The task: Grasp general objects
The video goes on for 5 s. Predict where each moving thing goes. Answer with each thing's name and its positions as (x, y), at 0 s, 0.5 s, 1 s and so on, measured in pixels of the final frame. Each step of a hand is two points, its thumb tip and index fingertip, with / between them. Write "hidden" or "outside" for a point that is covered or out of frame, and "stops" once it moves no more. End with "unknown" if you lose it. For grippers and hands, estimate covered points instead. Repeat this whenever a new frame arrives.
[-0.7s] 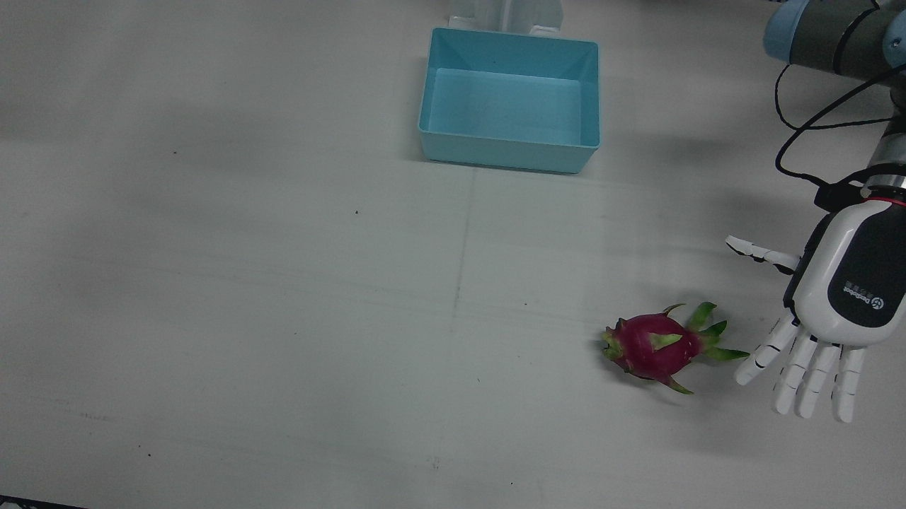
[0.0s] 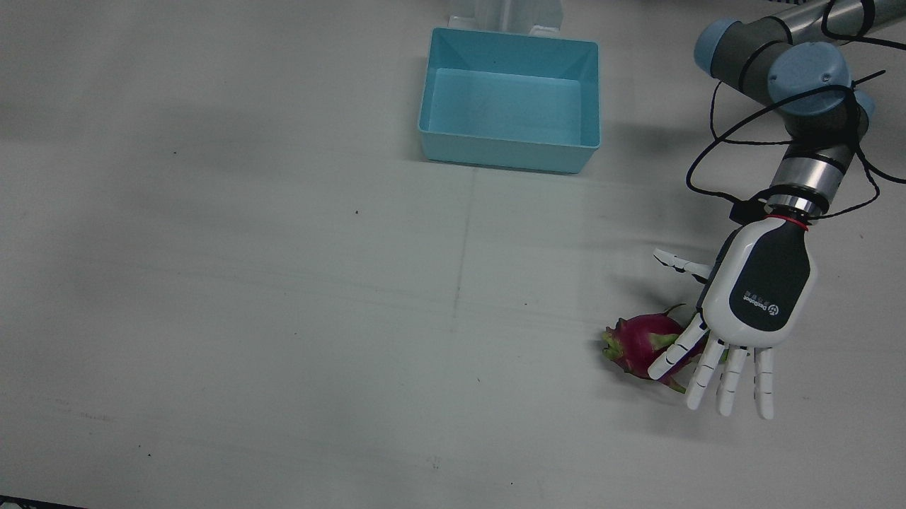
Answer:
magenta dragon fruit: (660, 346) (660, 346) (660, 346) (660, 346) (660, 347) (661, 348) (661, 346) (662, 344) (659, 332) (646, 298) (633, 263)
white five-fingered robot hand: (655, 253)/(653, 375) (650, 263)/(646, 384) (645, 271)/(640, 391) (641, 277)/(635, 395) (637, 283)/(631, 400) (635, 290)/(629, 407) (634, 295)/(634, 400) (633, 298)/(641, 388) (630, 290)/(641, 368) (620, 259)/(622, 330) (610, 227)/(603, 292)

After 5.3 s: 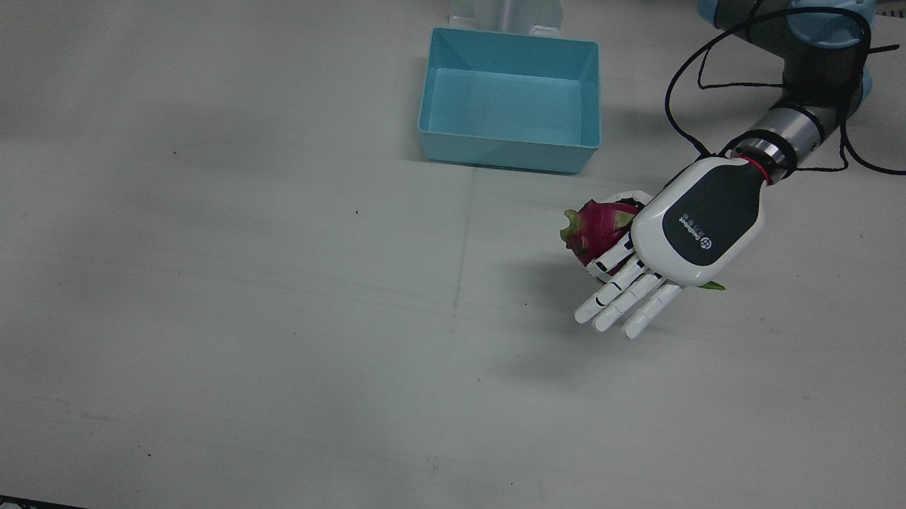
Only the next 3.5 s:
magenta dragon fruit: (624, 240) (597, 168) (598, 128) (591, 87) (563, 52) (548, 40) (534, 28) (502, 76)
white five-fingered robot hand: (603, 206)/(590, 267) (585, 137)/(562, 189) (587, 98)/(560, 147) (580, 58)/(550, 104) (551, 24)/(519, 69) (539, 13)/(505, 63) (528, 1)/(491, 56) (542, 0)/(461, 71)

